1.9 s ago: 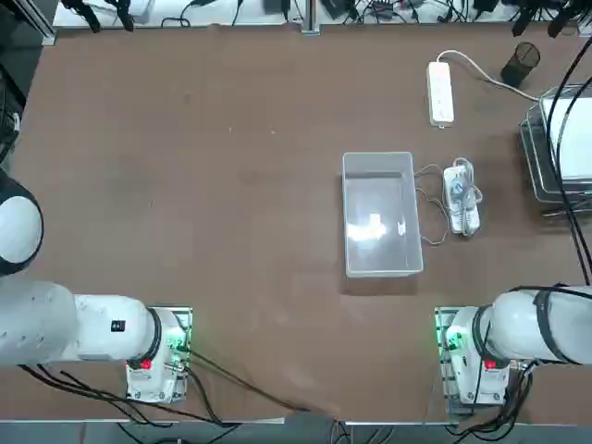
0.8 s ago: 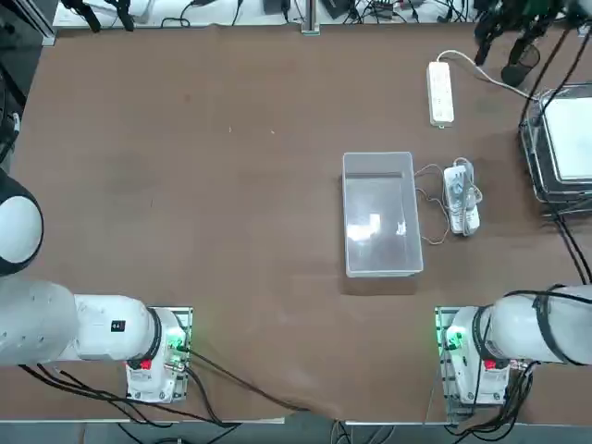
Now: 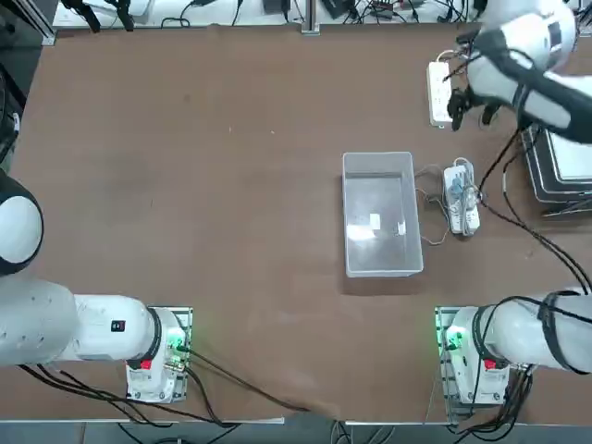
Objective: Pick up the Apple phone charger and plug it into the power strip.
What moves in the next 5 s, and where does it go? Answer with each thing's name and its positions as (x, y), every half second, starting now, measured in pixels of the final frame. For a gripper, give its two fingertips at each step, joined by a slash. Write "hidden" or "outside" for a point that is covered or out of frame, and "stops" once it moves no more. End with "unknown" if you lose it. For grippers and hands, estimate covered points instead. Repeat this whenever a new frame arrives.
right gripper: (455, 130)/(486, 124) (450, 149)/(479, 144) (445, 167)/(474, 164) (443, 183)/(471, 180) (443, 186)/(471, 184) (444, 189)/(471, 187) (445, 192)/(471, 191) (446, 192)/(470, 191) (448, 192)/(469, 191) stops

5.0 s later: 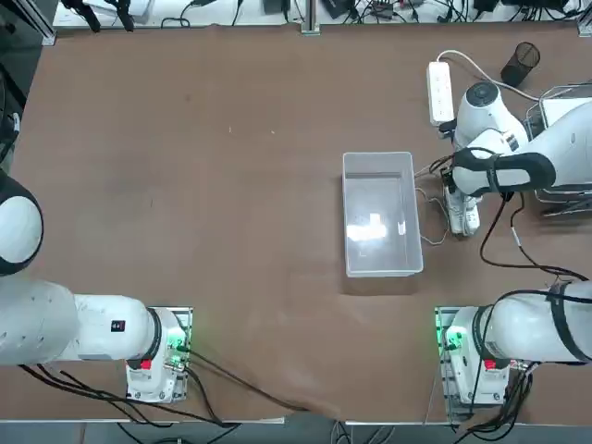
Apple phone charger with white cable: (457, 189) (459, 188) hidden hidden (464, 158) (464, 128) (456, 109) (449, 90) (446, 92) (445, 99) (445, 99)
right gripper: (451, 192)/(465, 191) (452, 190)/(466, 189) (453, 187)/(467, 187) (456, 179)/(470, 178) (457, 159)/(471, 158) (455, 127)/(471, 126) (449, 107)/(464, 107) (442, 87)/(457, 89) (439, 90)/(454, 92) (438, 96)/(453, 97) (438, 96)/(453, 97)

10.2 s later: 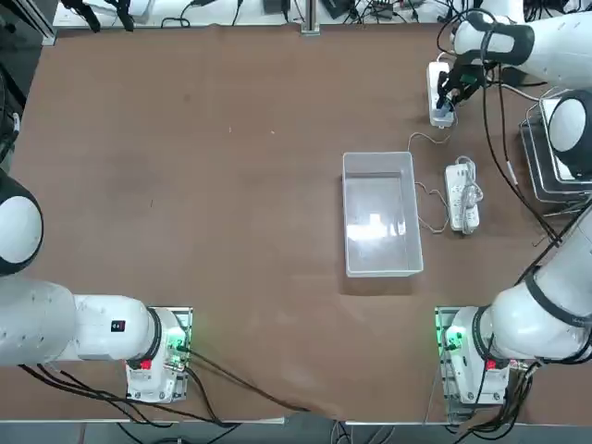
right gripper: (438, 107)/(452, 107) (438, 107)/(452, 108) (438, 107)/(451, 108) (438, 108)/(451, 108) (438, 108)/(451, 109) (438, 108)/(451, 109) (438, 108)/(451, 109) (437, 108)/(451, 109) (436, 109)/(450, 110) (435, 105)/(453, 107) (437, 95)/(459, 100)

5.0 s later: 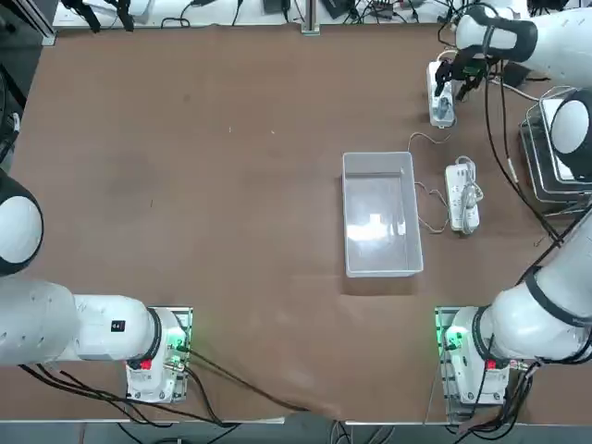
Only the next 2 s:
right gripper: (437, 95)/(459, 100) (447, 74)/(471, 78) (461, 49)/(487, 53) (478, 35)/(507, 36) (494, 25)/(525, 24)

